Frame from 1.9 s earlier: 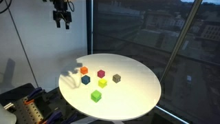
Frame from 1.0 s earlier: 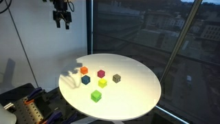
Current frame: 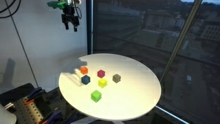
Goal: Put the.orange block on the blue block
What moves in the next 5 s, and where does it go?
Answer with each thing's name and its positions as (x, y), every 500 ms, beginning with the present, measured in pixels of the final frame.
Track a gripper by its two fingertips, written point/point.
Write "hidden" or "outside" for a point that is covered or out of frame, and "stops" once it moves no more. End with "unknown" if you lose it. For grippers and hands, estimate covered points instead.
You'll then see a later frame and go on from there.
gripper: (75, 32)/(68, 30) (79, 37)/(72, 35) (81, 44)/(74, 41) (84, 48)/(77, 46) (85, 50)/(78, 47) (85, 50)/(78, 48) (86, 53)/(79, 50) (84, 58)/(78, 55) (84, 63)/(78, 60) (84, 66)/(78, 63) (85, 69)/(79, 66)

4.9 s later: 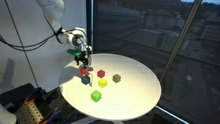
orange block: (84, 70) (84, 70) (84, 70) (84, 70) (84, 71) (84, 71) (85, 69) (85, 66) (86, 64) (86, 65) (85, 66)
gripper: (85, 68)/(78, 66) (87, 69)/(81, 66) (88, 70)/(82, 67) (88, 71)/(82, 68) (87, 72)/(83, 70) (85, 72)/(82, 71) (86, 69)/(83, 68) (87, 67)/(84, 65) (88, 65)/(85, 64) (87, 66)/(84, 65) (88, 68)/(85, 66)

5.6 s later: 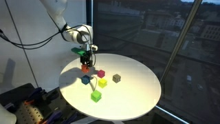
orange block: (85, 68) (84, 70) (84, 72) (84, 74) (84, 74) (83, 75) (84, 75) (84, 75) stops
gripper: (87, 70)/(84, 68) (86, 72)/(83, 70) (87, 74)/(84, 72) (86, 75)/(83, 73) (86, 76)/(83, 74) (85, 76)/(82, 74) (86, 77)/(82, 75) (86, 77)/(83, 75) (87, 76)/(83, 74) stops

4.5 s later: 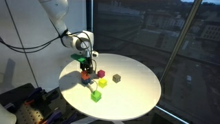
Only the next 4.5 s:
gripper: (87, 77)/(84, 75) (88, 76)/(84, 74) (89, 76)/(83, 72) (88, 74)/(81, 70) (88, 68)/(82, 65) (87, 63)/(80, 60) (84, 61)/(77, 58) (83, 58)/(76, 55) (83, 54)/(76, 51) (83, 54)/(76, 50)

